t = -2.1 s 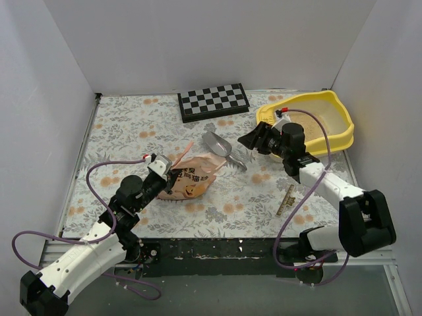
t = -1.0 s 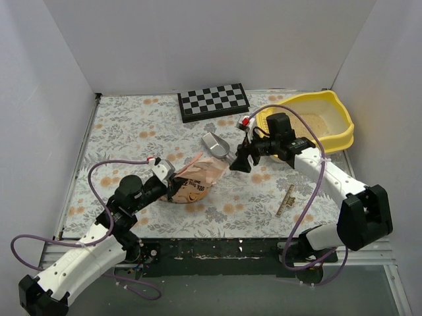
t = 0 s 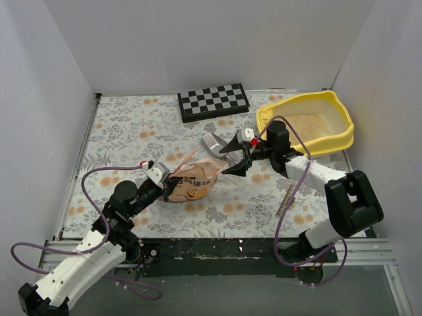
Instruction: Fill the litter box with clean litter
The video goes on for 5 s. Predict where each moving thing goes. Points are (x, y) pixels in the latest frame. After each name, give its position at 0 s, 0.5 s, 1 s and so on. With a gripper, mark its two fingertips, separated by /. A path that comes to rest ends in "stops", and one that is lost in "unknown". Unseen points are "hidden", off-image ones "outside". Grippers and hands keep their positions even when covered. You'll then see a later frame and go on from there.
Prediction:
peach cat litter bag: (195, 180) (194, 180) (194, 182) (210, 180) (221, 183) (221, 183) (221, 183) (218, 179) (211, 168) (210, 179) (210, 180)
robot's left gripper: (181, 174)/(183, 175) (181, 173)/(182, 174) (182, 173)/(183, 174) (202, 166)/(203, 167) (214, 160)/(219, 172) (191, 165)/(201, 182) (198, 168)/(206, 181) (208, 172)/(208, 174) (192, 153)/(193, 154) (189, 170)/(189, 170) (190, 171)/(190, 172)
robot's right gripper: (221, 171)/(219, 153) (214, 174)/(210, 161) (211, 175)/(211, 175) (234, 170)/(234, 170) (245, 180)/(245, 180) (245, 181)/(245, 181) (245, 181)/(245, 181) (245, 181)/(245, 181) (242, 172)/(242, 172) (240, 177)/(240, 177) (240, 179)/(239, 176)

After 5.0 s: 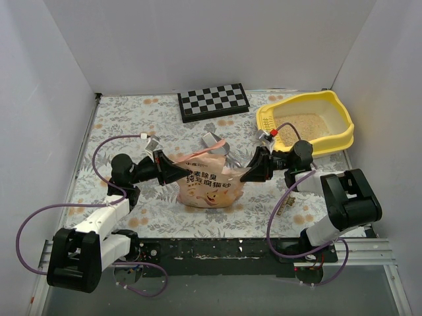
peach cat litter bag: (210, 180) (209, 180) (209, 179) (209, 179) (209, 180) (210, 185) (210, 197) (210, 206) stops
robot's left gripper: (190, 171)/(190, 172) (191, 172)/(191, 172) (190, 171)/(191, 172) (190, 169)/(190, 169) (189, 174)/(189, 174) (189, 185)/(190, 185) (187, 203)/(187, 202) (184, 218)/(185, 217) stops
robot's right gripper: (240, 179)/(239, 176) (235, 175)/(234, 173) (234, 173)/(234, 173) (234, 171)/(234, 171) (236, 169)/(236, 169) (236, 179)/(236, 179) (240, 199)/(240, 199) (244, 216)/(244, 216) (243, 184)/(247, 183) (213, 200)/(217, 186) (201, 187)/(209, 167)

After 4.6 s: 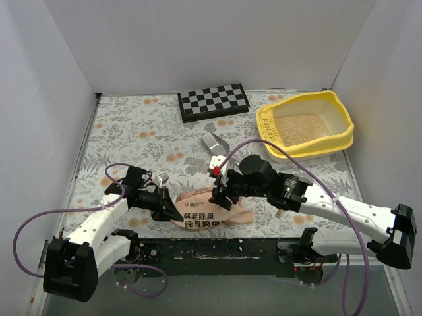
peach cat litter bag: (212, 209) (212, 209) (212, 209) (212, 208) (212, 208) (212, 201) (222, 194) (225, 194) (227, 195) (228, 197) (228, 199)
robot's left gripper: (183, 219)/(183, 218) (183, 219)/(183, 218) (183, 219)/(184, 218) (183, 219)/(184, 219) (183, 219)/(184, 219) (184, 195)/(186, 194) (182, 161)/(183, 162) (202, 183)/(208, 193) (209, 170)/(214, 188) (219, 179)/(222, 199) (221, 187)/(223, 200)
robot's right gripper: (209, 199)/(214, 183) (196, 201)/(201, 178) (212, 228)/(210, 205) (218, 229)/(214, 206) (222, 223)/(220, 209) (221, 204)/(221, 204) (230, 196)/(230, 196) (233, 196)/(233, 196) (234, 198)/(234, 198) stops

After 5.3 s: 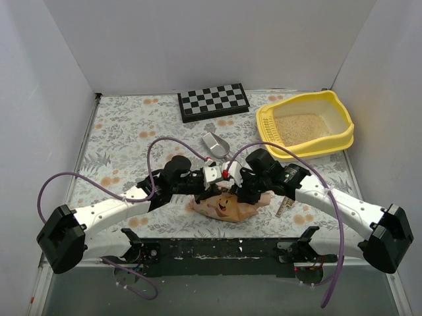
peach cat litter bag: (228, 201) (223, 202) (222, 203) (221, 203) (221, 204) (221, 205) (219, 201) (213, 187) (209, 186) stops
robot's left gripper: (220, 192)/(221, 193) (216, 192)/(216, 193) (213, 193)/(214, 195) (213, 194)/(213, 195) (212, 195)/(213, 197) (214, 196)/(218, 208) (217, 198)/(217, 199) (206, 180)/(207, 181) (202, 181)/(203, 182) stops
robot's right gripper: (237, 201)/(238, 195) (241, 187)/(244, 175) (238, 189)/(240, 176) (235, 200)/(236, 188) (235, 202)/(235, 202) (235, 203)/(235, 203) (239, 204)/(239, 200) (255, 162)/(273, 151) (284, 185)/(300, 190) (285, 193)/(298, 202) (285, 198)/(295, 205)

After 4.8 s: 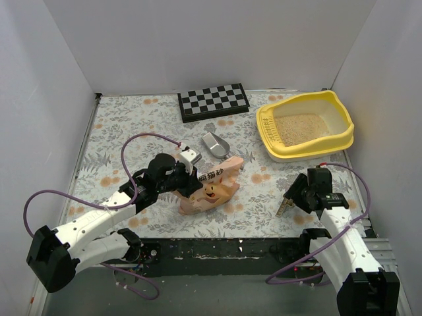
long gold bag clip: (286, 200) (285, 198) (288, 190) (276, 169) (258, 147) (234, 141) (222, 141) (219, 144) (218, 149) (217, 150) (220, 143)
robot's left gripper: (202, 184)/(203, 185) (202, 184)/(203, 185) (201, 181)/(206, 185) (201, 165)/(210, 172) (211, 135)/(220, 137) (218, 126)/(222, 125) (216, 127)/(217, 127) (216, 130)/(216, 130) (215, 134)/(215, 134) (215, 134)/(214, 135) (205, 146)/(209, 154)
robot's right gripper: (285, 195)/(297, 204) (289, 198)/(289, 198) (291, 193)/(291, 193) (286, 167)/(286, 167) (268, 142)/(268, 142) (234, 142)/(234, 142) (227, 139)/(227, 139) (228, 142)/(235, 136) (226, 144)/(233, 134) (222, 144)/(222, 144) (227, 136)/(227, 136)

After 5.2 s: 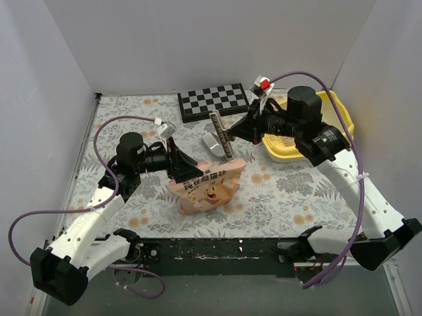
peach cat litter bag: (208, 187) (208, 187) (210, 189) (211, 193) (212, 195) (213, 197) (212, 197) (211, 198) stops
long gold bag clip: (223, 136) (222, 142) (224, 148) (233, 161) (237, 174) (231, 179) (229, 182) (228, 186) (226, 190) (223, 193) (221, 192)
robot's left gripper: (197, 163)/(203, 171) (194, 171)/(203, 182) (201, 185)/(206, 191) (207, 193)/(208, 195) (212, 197)/(212, 199) (210, 199)/(210, 201) (209, 197)/(210, 200) (209, 197)/(209, 199) stops
robot's right gripper: (228, 130)/(228, 130) (226, 137)/(226, 137) (226, 141)/(226, 141) (238, 157)/(238, 157) (242, 170)/(242, 170) (236, 175)/(236, 175) (235, 177)/(235, 177) (231, 182)/(231, 182) (228, 186)/(228, 186) stops

